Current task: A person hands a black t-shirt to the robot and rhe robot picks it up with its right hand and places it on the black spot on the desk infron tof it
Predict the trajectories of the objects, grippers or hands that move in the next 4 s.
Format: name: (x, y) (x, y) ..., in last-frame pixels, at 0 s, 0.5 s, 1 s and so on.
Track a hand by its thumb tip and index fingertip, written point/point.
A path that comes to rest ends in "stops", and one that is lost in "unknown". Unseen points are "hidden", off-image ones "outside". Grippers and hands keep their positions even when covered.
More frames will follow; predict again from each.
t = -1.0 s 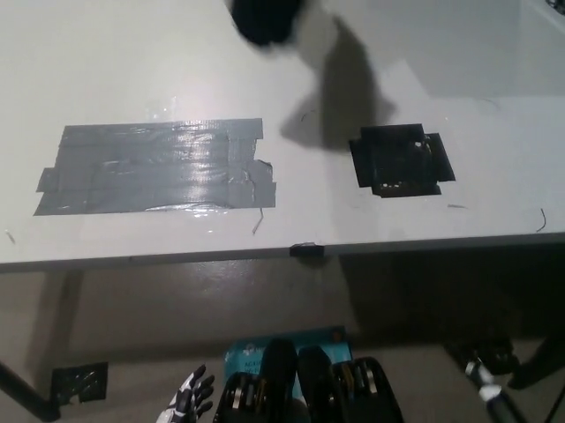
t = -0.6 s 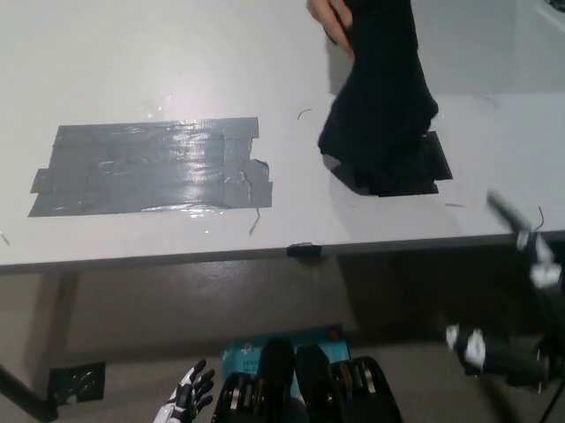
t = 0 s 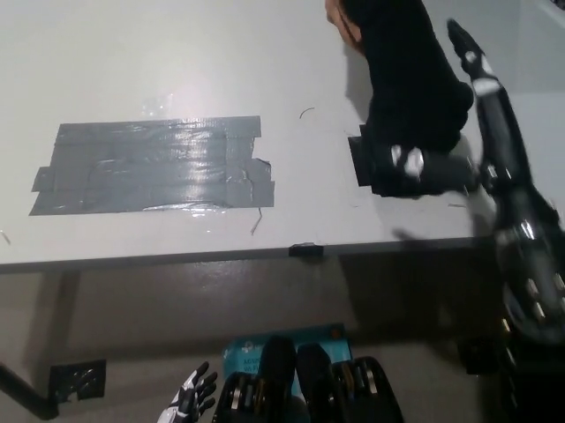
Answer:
black t-shirt: (412, 84) (426, 78) (456, 62) (472, 56) (437, 55) (396, 117) (372, 144) stops
left robot hand: (189, 389)/(207, 363) (200, 380)/(212, 352) (211, 363)/(222, 335) (214, 352)/(225, 324) (216, 342)/(227, 313) (215, 336)/(226, 306) (216, 337)/(227, 309) (217, 329)/(228, 301) (218, 319)/(230, 291)
right robot hand: (376, 156)/(451, 20) (394, 79)/(470, 0) (436, 78)/(481, 13) (448, 52)/(496, 0) (426, 66)/(462, 1) (411, 141)/(406, 56) (391, 179)/(379, 102) (353, 156)/(334, 52) (359, 159)/(353, 13)
human hand: (360, 41)/(367, 56) (375, 26)/(381, 40) (418, 40)/(408, 38) (422, 29)/(413, 26) outside outside outside outside outside

